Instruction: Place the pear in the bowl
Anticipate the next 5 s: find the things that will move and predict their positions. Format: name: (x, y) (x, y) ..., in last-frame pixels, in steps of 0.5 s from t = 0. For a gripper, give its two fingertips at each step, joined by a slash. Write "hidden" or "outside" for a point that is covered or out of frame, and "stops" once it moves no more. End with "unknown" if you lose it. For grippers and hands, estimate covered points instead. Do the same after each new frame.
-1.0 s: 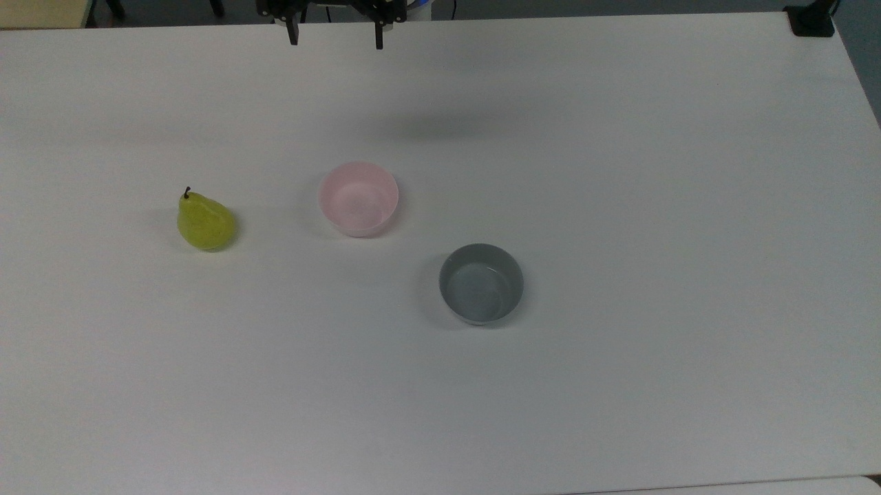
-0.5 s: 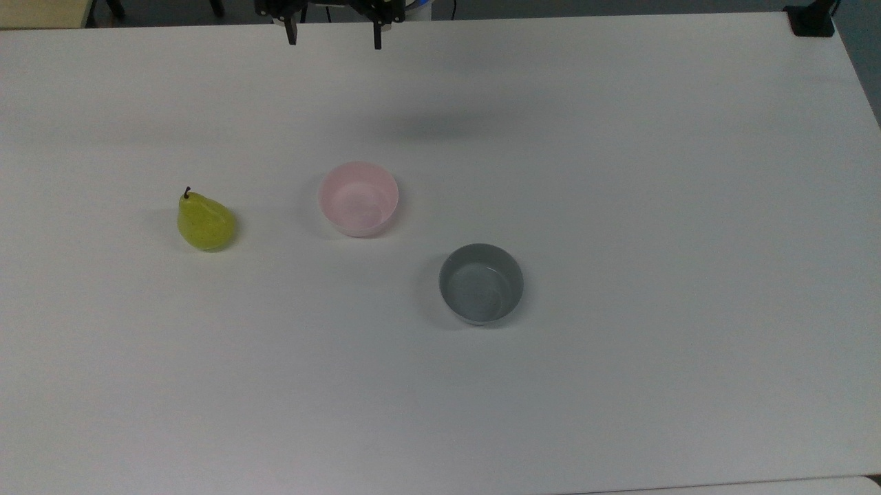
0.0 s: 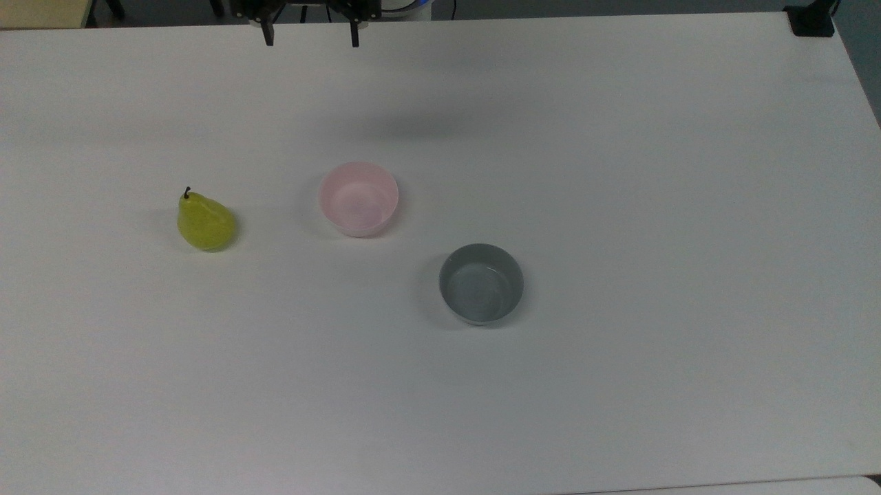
green pear: (207, 221) (207, 221) (207, 221) (207, 221) (207, 221) (206, 220) (203, 220) (194, 205) (173, 165) (216, 154) (312, 143)
gripper: (273, 41)/(350, 42) (202, 96)/(278, 91) (168, 142)/(240, 138) (160, 186)/(227, 183) (169, 216)/(231, 212) (172, 222)/(234, 219) (175, 225)/(231, 221) (176, 222)/(227, 219) (140, 161)/(199, 160) (177, 156)/(238, 155) (287, 153)/(345, 150)

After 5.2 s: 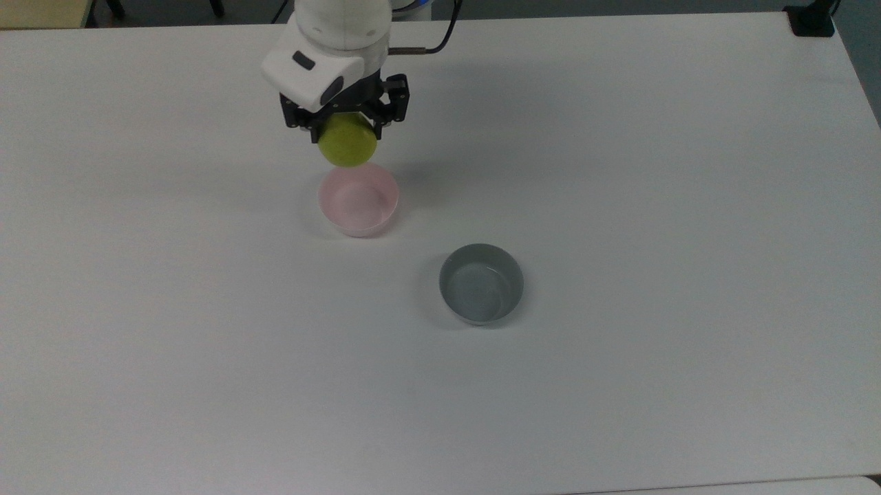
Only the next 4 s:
green pear: (347, 135) (370, 117) (357, 151) (350, 179) (353, 188) stops
gripper: (317, 138)/(374, 135) (341, 121)/(395, 118) (332, 153)/(384, 150) (324, 185)/(373, 183) (327, 194)/(376, 191) (329, 196)/(380, 193) (328, 196)/(383, 192) (317, 170)/(382, 167) (309, 108)/(384, 109)

